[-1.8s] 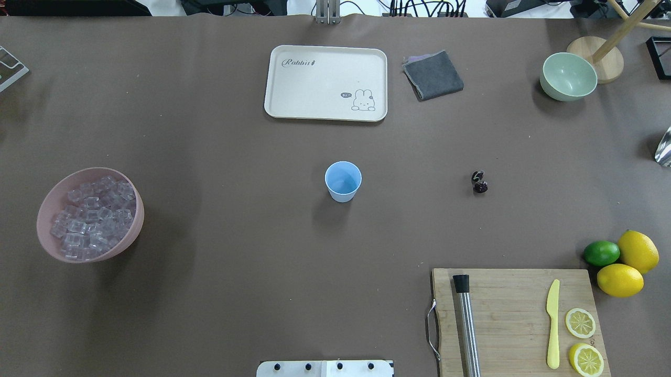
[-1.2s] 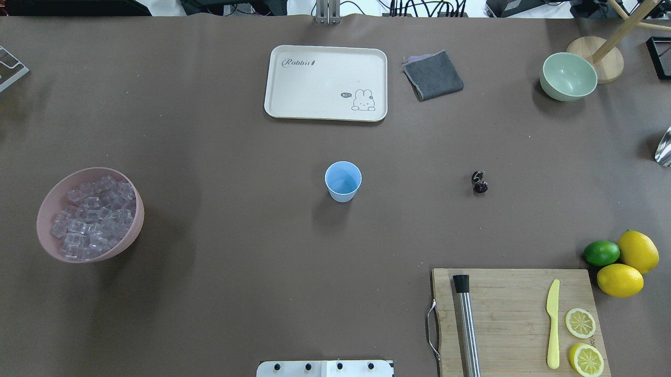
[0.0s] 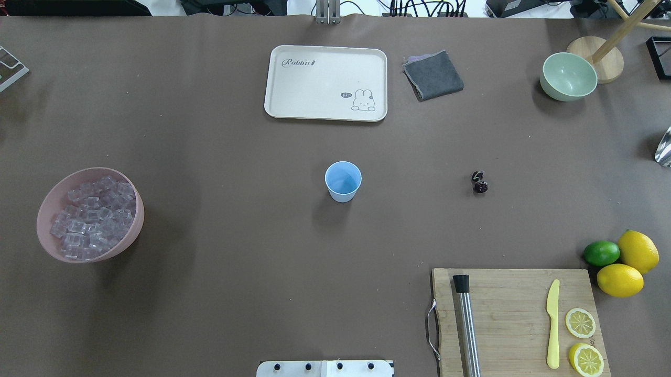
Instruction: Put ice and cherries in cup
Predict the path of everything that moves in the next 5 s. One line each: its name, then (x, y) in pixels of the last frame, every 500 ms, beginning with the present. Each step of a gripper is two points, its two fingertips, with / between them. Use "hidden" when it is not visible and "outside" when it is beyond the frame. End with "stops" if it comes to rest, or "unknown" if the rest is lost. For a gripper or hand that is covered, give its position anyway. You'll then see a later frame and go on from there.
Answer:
robot's left gripper: outside outside outside outside outside outside outside outside outside/(34, 144) (55, 164)/(93, 170) (53, 189)/(93, 195)

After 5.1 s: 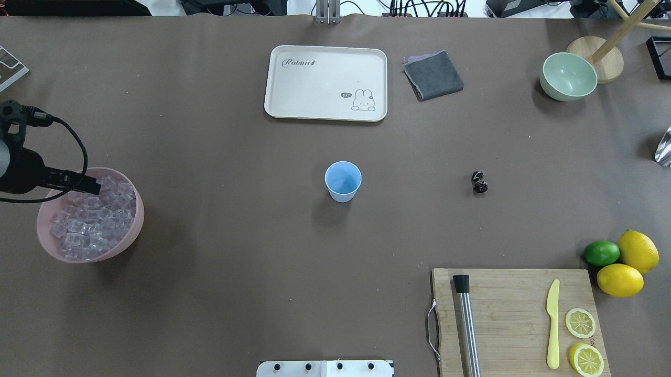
robot's left gripper: (50, 193)/(90, 198) (64, 209)/(92, 214) (70, 216)/(96, 221) (70, 217)/(94, 222) (68, 217)/(91, 222) (66, 220)/(86, 223) (66, 221)/(85, 225) (67, 222)/(85, 226) (69, 223)/(87, 226) (72, 223)/(87, 226) (75, 220)/(86, 223)

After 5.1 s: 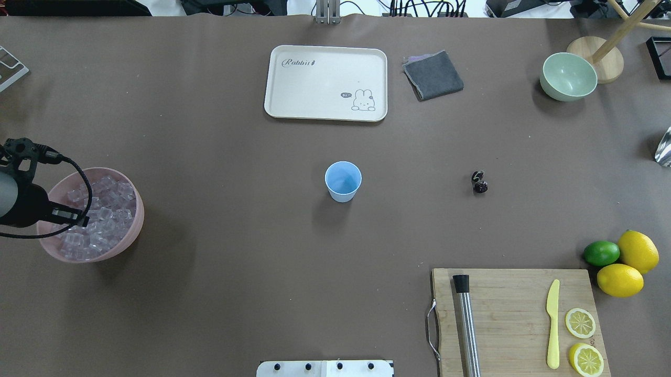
clear ice cube: (86, 222) (97, 191) (193, 156) (297, 160) (318, 166) (339, 173) (355, 180) (345, 188) stops
robot's left gripper: (74, 218)/(85, 220) (78, 191)/(90, 193) (183, 138)/(194, 138) (302, 162)/(313, 163) (340, 170)/(351, 170) (337, 168)/(349, 169) (336, 165)/(351, 166) (321, 162)/(361, 162) (257, 131)/(301, 137) (123, 115)/(169, 122) (21, 130)/(72, 131)

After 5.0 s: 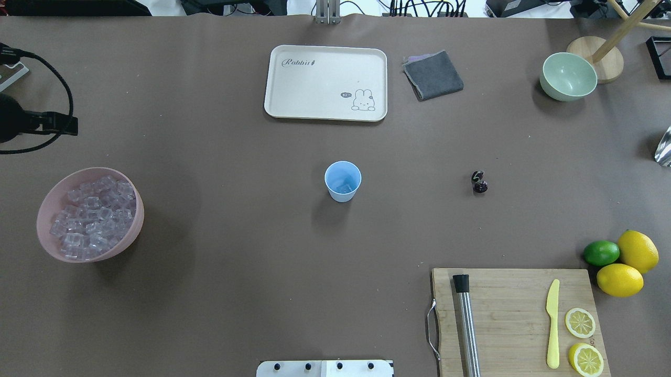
robot's left gripper: (25, 128)/(76, 129) (25, 148)/(74, 143) (38, 158)/(86, 150) (40, 194)/(89, 189) (67, 217)/(107, 212) (78, 228)/(112, 225) (78, 230)/(109, 228) (81, 234)/(110, 231) (84, 239)/(113, 237) stops

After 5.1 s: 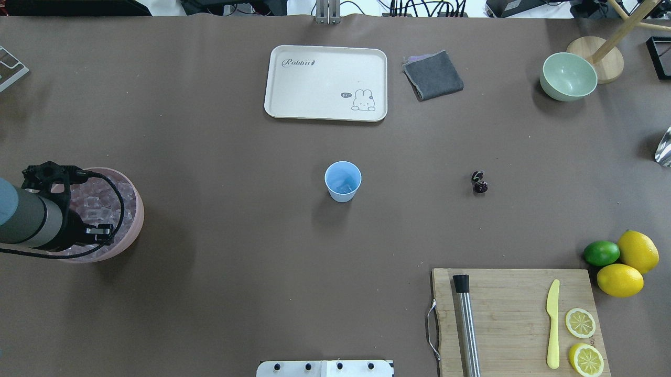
clear ice cube: (109, 235) (108, 233) (94, 212) (103, 177) (170, 158) (279, 169) (339, 172) (349, 167) (356, 165) (343, 179) (338, 184)
robot's left gripper: (85, 241)/(109, 240) (91, 239)/(104, 239) (77, 217)/(91, 218) (90, 171)/(103, 173) (189, 126)/(202, 127) (294, 161)/(307, 161) (321, 164)/(334, 164) (328, 159)/(340, 160) (336, 159)/(348, 159) (327, 160)/(359, 160) (279, 153)/(324, 154)

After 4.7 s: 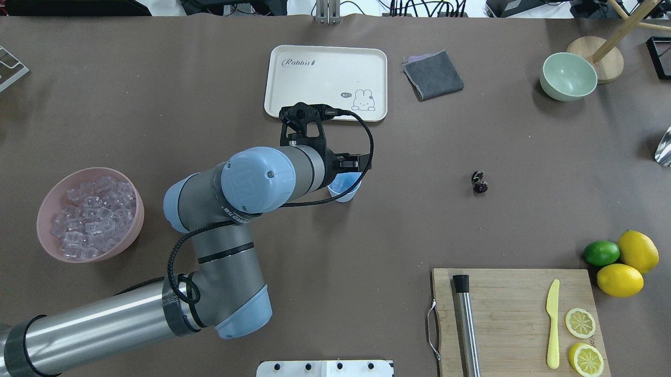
robot's left gripper: (321, 159)/(359, 159) (237, 149)/(284, 151) (145, 153)/(193, 162) (104, 177)/(147, 189) (81, 186)/(120, 198) (79, 198)/(115, 209) (87, 202)/(115, 209) (88, 202)/(115, 209) (88, 204)/(115, 212) (94, 210)/(115, 215) (97, 212)/(113, 216)

